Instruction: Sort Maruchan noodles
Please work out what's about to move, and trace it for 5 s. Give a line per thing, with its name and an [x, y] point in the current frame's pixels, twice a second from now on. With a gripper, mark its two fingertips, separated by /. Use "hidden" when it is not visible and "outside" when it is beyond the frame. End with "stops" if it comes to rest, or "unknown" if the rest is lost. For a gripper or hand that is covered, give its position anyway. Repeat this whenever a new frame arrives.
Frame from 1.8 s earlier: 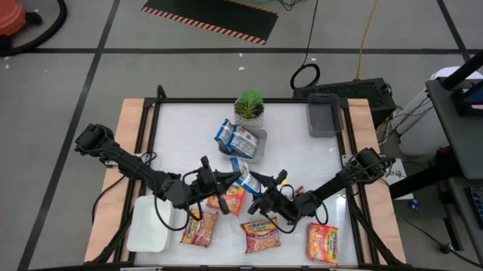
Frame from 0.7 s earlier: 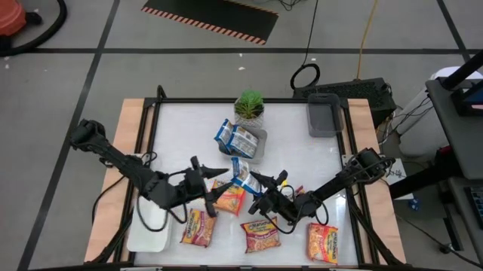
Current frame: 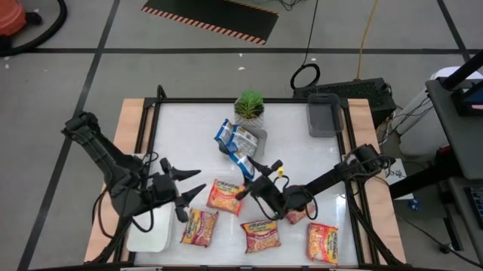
blue and white snack packet: [241, 163] [235, 145] [245, 136] [253, 132] [259, 133] [260, 134] [256, 136] [256, 137] [257, 138] [255, 144] [251, 145]
robot's left gripper: [202, 171]/[207, 184] [196, 181]/[200, 195] stops
robot's right gripper: [240, 161]/[246, 156] [235, 145]/[242, 142] [246, 136]/[253, 133] [253, 131]/[259, 129] [257, 133]/[263, 132] [257, 136]/[262, 135] [254, 138]/[259, 136] [254, 138]/[259, 137] [254, 138]/[260, 137] [250, 140]/[259, 137] [244, 145]/[253, 141]

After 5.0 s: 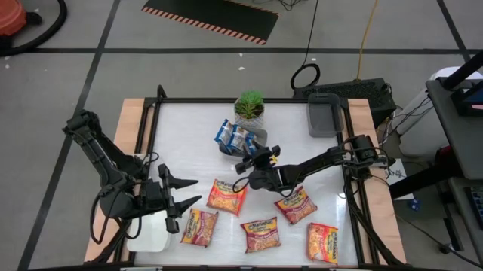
robot's left gripper: [199, 182]/[202, 196] [199, 182]/[202, 197] [201, 180]/[204, 194] [203, 176]/[207, 190] [204, 175]/[208, 189] [206, 172]/[211, 186] [207, 176]/[211, 190] stops
robot's right gripper: [244, 145]/[253, 141] [241, 154]/[250, 149] [241, 159]/[253, 150] [245, 156]/[257, 147] [254, 151]/[259, 148] [252, 147]/[257, 144] [253, 142]/[258, 139] [255, 144]/[261, 141] [254, 148]/[261, 144] [258, 151]/[266, 144] [268, 179]/[271, 169]

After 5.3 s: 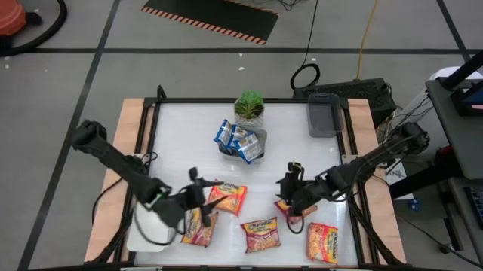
robot's left gripper: [225, 183]/[228, 196] [243, 174]/[246, 184] [251, 160]/[254, 168] [247, 146]/[250, 151] [237, 154]/[240, 160] [229, 187]/[230, 194] stops
robot's right gripper: [277, 195]/[277, 184] [292, 189]/[291, 177] [305, 179]/[305, 168] [306, 178]/[306, 167] [303, 177]/[304, 166] [298, 182]/[299, 172] [298, 189]/[298, 180] [299, 196]/[302, 189] [299, 187]/[304, 181] [298, 191]/[302, 185] [301, 191]/[301, 190]

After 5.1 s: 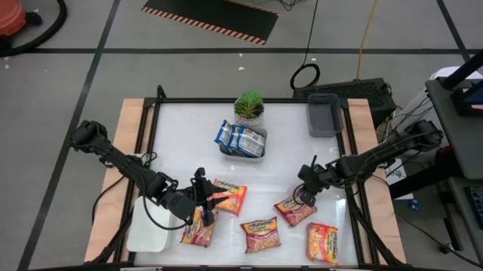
maroon Maruchan noodle packet: [296, 208] [291, 198] [285, 183] [281, 171] [279, 157] [274, 162] [266, 171] stops
robot's left gripper: [228, 190]/[230, 197] [230, 190]/[232, 196] [243, 177]/[246, 183] [255, 176]/[257, 183] [253, 158]/[262, 178] [255, 157]/[264, 176] [259, 157]/[267, 177] stops
robot's right gripper: [301, 190]/[301, 190] [294, 186]/[294, 186] [291, 167]/[291, 167] [288, 155]/[288, 155] [288, 146]/[288, 146] [283, 148]/[283, 148] [275, 154]/[275, 154] [277, 159]/[278, 158] [277, 174]/[279, 171] [277, 175]/[279, 171] [281, 195]/[282, 192]

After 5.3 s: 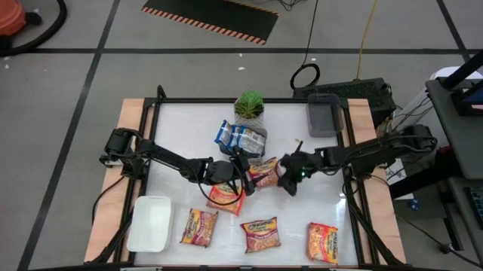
maroon Maruchan noodle packet: [264, 173] [266, 182] [267, 189] [266, 189] [266, 189] [265, 189] [264, 193] [263, 197] stops
robot's right gripper: [276, 184]/[278, 181] [276, 178]/[278, 175] [278, 198]/[280, 195] [278, 179]/[280, 176] [272, 181]/[274, 179] [270, 178]/[271, 176] [270, 177]/[270, 177] [280, 190]/[280, 190] [276, 185]/[277, 180] [278, 190]/[276, 180] [280, 189]/[279, 184]

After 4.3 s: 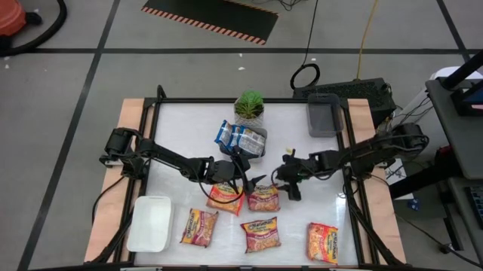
maroon Maruchan noodle packet: [263, 198] [263, 198] [263, 198] [262, 199] [262, 196] [267, 187] [272, 181] stops
robot's left gripper: [259, 156]/[266, 175] [259, 156]/[266, 175] [259, 154]/[267, 173] [260, 153]/[267, 172] [258, 156]/[266, 175] [257, 161]/[263, 179] [257, 162]/[262, 180] [258, 165]/[262, 184] [259, 171]/[262, 190] [261, 174]/[263, 187] [261, 175]/[262, 182]
robot's right gripper: [277, 188]/[276, 179] [277, 190]/[275, 183] [279, 186]/[277, 181] [273, 188]/[272, 183] [271, 183]/[271, 183] [273, 172]/[273, 172] [278, 167]/[278, 167] stops

